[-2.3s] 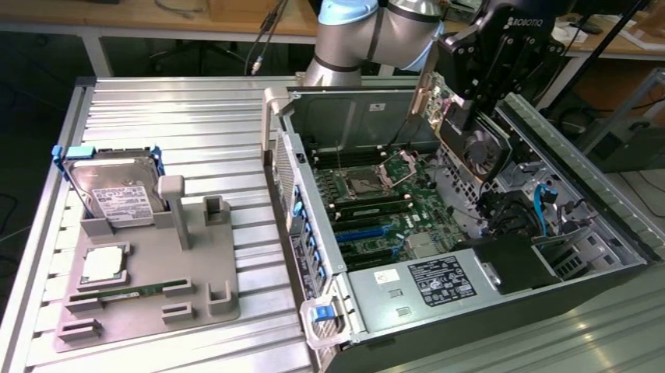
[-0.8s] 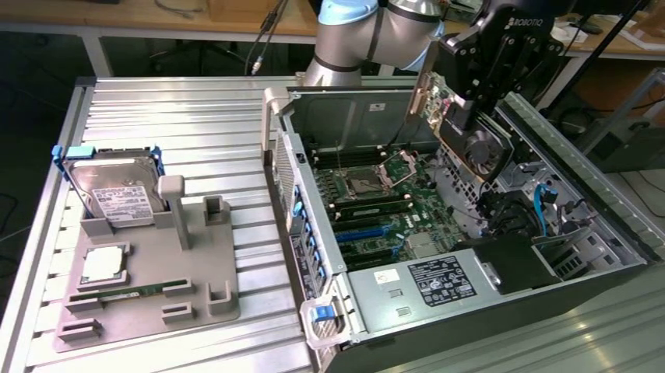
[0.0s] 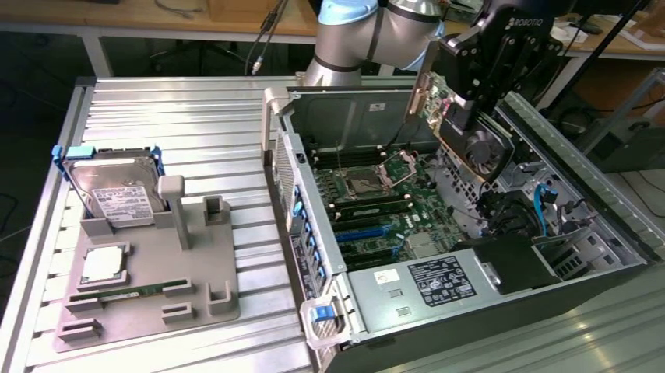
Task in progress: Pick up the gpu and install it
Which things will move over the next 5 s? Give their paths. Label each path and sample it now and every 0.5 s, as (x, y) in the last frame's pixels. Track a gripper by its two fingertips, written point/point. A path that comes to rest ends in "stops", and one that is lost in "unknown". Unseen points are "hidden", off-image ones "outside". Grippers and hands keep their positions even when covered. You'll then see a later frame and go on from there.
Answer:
graphics card with black fan: (462, 123) (462, 123) (462, 123) (462, 123) (462, 123) (462, 123) (462, 123) (460, 121) (455, 115) (449, 110) (449, 110)
gripper: (475, 122)/(463, 124) (475, 122)/(463, 124) (475, 122)/(463, 124) (475, 122)/(464, 124) (475, 121)/(464, 124) (475, 121)/(464, 124) (475, 121)/(464, 124) (474, 120)/(463, 122) (468, 114)/(457, 116) (464, 109)/(453, 112) (464, 109)/(453, 112)

